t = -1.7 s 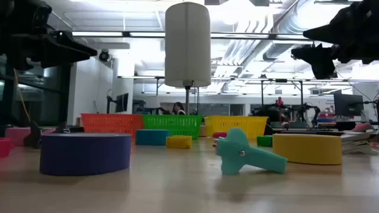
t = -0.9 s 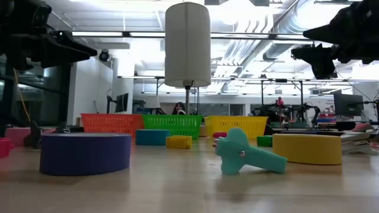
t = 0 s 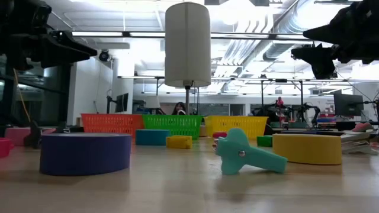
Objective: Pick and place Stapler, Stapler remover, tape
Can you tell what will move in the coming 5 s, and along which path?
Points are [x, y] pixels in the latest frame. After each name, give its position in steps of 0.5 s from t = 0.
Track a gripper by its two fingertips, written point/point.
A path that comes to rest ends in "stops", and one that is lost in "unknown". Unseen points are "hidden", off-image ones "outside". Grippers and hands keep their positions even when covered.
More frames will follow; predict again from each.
robot's right gripper: [302, 36]/[292, 52] [302, 36]/[292, 52] [302, 36]/[292, 52] [298, 39]/[291, 59] [288, 56]/[291, 72] [286, 57]/[295, 70] [286, 81]/[295, 87] [297, 112]/[305, 115] [298, 131]/[305, 131] [294, 133]/[300, 132] [296, 133]/[299, 132]

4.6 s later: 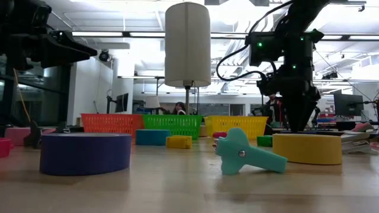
dark blue tape roll: [296, 137] [296, 137] [297, 137] [297, 137] [302, 137] [308, 137] [273, 114] [248, 101] [245, 107] [246, 113] [246, 119]
robot's right gripper: [295, 133]/[300, 132] [294, 133]/[297, 132] [294, 133]/[297, 132] [298, 137]/[301, 136] [306, 145]/[309, 144] [308, 142]/[309, 142] [266, 114]/[267, 114] [248, 100]/[249, 100] [249, 110]/[251, 109] [247, 113]/[250, 112] [246, 114]/[251, 113]

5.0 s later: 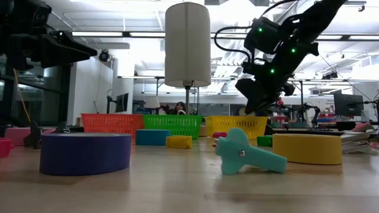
yellow tape roll: [307, 149] [307, 149] [307, 149] [307, 149] [307, 149] [307, 149] [307, 149] [307, 149] [307, 149] [311, 146] [299, 125]
robot's right gripper: [246, 114]/[251, 113] [244, 114]/[252, 112] [239, 99]/[245, 102] [253, 84]/[252, 93] [284, 71]/[275, 82] [302, 84]/[282, 98] [332, 103]/[298, 115] [340, 109]/[304, 116] [347, 145]/[305, 140] [356, 168]/[317, 159] [340, 155]/[332, 154]

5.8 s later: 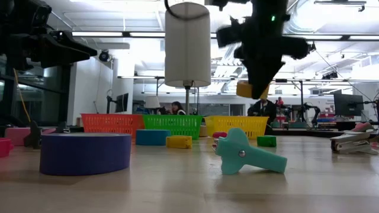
yellow tape roll: [253, 90] [247, 96] [241, 102] [238, 105] [242, 109] [243, 116] hidden hidden hidden hidden hidden
robot's right gripper: [256, 98]/[255, 97] [247, 103]/[247, 102] [239, 109]/[239, 108] [236, 110]/[237, 109] [239, 115]/[240, 115] [242, 123]/[242, 122] [238, 123]/[239, 122] [239, 123]/[240, 122] [238, 113]/[241, 112] [232, 91]/[236, 92] [265, 93]/[266, 94]

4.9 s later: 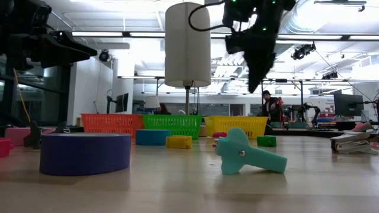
pink staple remover: [363, 132] [363, 132] [363, 132] [363, 132] [363, 132] hidden hidden [327, 126] [266, 110] [207, 87] [187, 93]
robot's right gripper: [251, 92]/[253, 93] [301, 91]/[303, 89] [343, 110]/[343, 104] [351, 124]/[353, 118] [348, 126]/[350, 120] outside outside [351, 136]/[352, 134] [266, 115]/[266, 115] [195, 83]/[196, 84] [182, 97]/[185, 98]

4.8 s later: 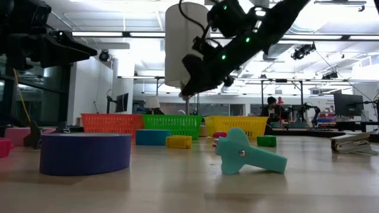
white stapler: [354, 143] [354, 143] [354, 143] [354, 143] [354, 143] [354, 143] [354, 143] [354, 143] [355, 143] [336, 140] [264, 120]
robot's right gripper: [183, 94]/[186, 94] [183, 101]/[186, 101] [184, 103]/[190, 104] [189, 96]/[196, 97] [243, 85]/[245, 87] [289, 90]/[281, 93] [343, 121]/[317, 122] [366, 149]/[333, 144] [362, 152]/[343, 149] [343, 151]/[337, 150] [249, 120]/[248, 119]

